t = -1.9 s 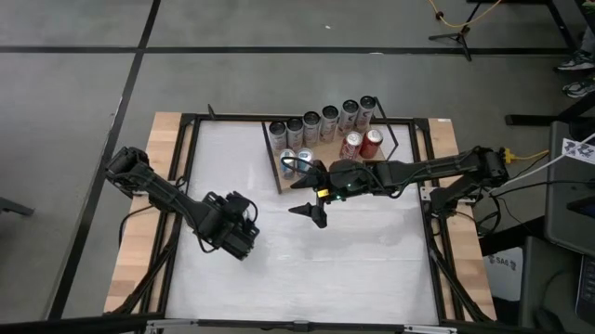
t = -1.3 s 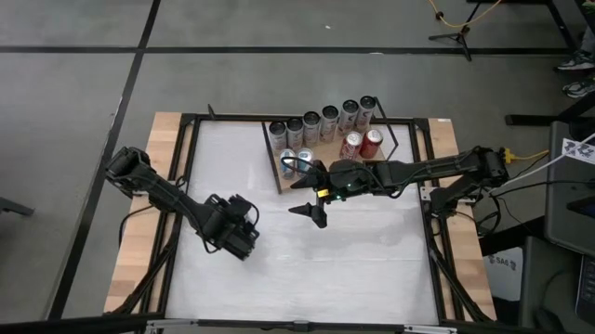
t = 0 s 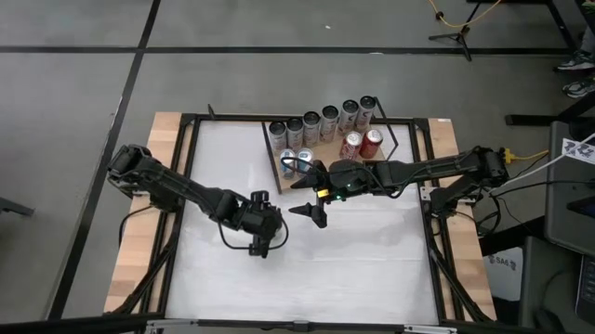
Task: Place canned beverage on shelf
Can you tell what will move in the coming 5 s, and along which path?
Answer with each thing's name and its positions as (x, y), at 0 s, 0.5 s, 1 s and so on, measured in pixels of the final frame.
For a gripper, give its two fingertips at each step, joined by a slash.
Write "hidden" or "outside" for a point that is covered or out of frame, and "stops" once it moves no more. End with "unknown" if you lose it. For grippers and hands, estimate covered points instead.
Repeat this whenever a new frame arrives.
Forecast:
blue and silver beverage can: hidden hidden hidden (273, 228) (273, 228) (273, 228) (273, 228) (273, 228) (273, 228) (280, 226) (306, 202)
robot's left gripper: (275, 218)/(275, 234) (275, 216)/(275, 235) (275, 214)/(275, 235) (253, 200)/(252, 222) (245, 188)/(245, 211) (245, 187)/(246, 210) (245, 187)/(246, 210) (240, 169)/(243, 193) (226, 163)/(229, 185) (241, 178)/(243, 200) (235, 174)/(237, 194)
robot's right gripper: (289, 209)/(291, 187) (289, 209)/(291, 187) (289, 209)/(291, 187) (276, 220)/(278, 198) (271, 228)/(275, 206) (268, 232)/(272, 210) (269, 235)/(272, 213) (268, 235)/(271, 215) (269, 232)/(271, 218) (274, 229)/(275, 215) (303, 209)/(303, 194)

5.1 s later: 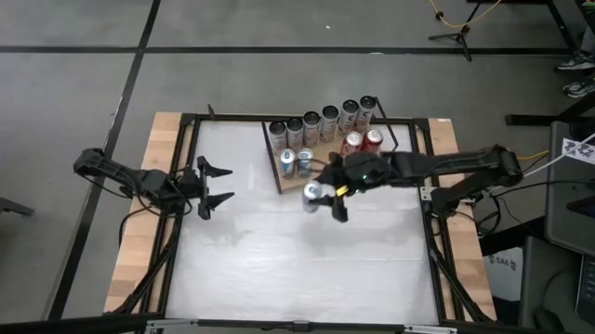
blue and silver beverage can: (311, 197) (328, 172) (331, 157) (328, 153) (326, 157) (323, 160) stops
robot's left gripper: (234, 173)/(235, 194) (229, 171)/(232, 191) (228, 168)/(232, 187) (228, 168)/(232, 187) (227, 164)/(232, 183) (227, 165)/(232, 183) (227, 165)/(232, 183) (227, 165)/(232, 183) (227, 165)/(232, 183) (222, 157)/(230, 173) (222, 157)/(231, 174)
robot's right gripper: (308, 202)/(308, 187) (330, 175)/(331, 161) (327, 158)/(329, 144) (321, 156)/(324, 143) (322, 159)/(325, 147) (319, 162)/(322, 151) (319, 162)/(322, 151) (318, 165)/(322, 148) (316, 158)/(321, 137) (331, 133)/(336, 108) (384, 136)/(387, 107)

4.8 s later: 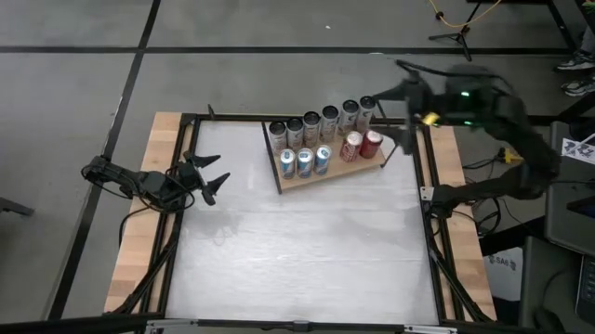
robot's right gripper: (365, 125)/(369, 97) (390, 168)/(388, 142) (407, 185)/(403, 164) (406, 180)/(407, 156) (405, 176)/(407, 155) (411, 191)/(407, 169) (399, 204)/(393, 180) (381, 213)/(376, 190) (374, 209)/(371, 187) stops

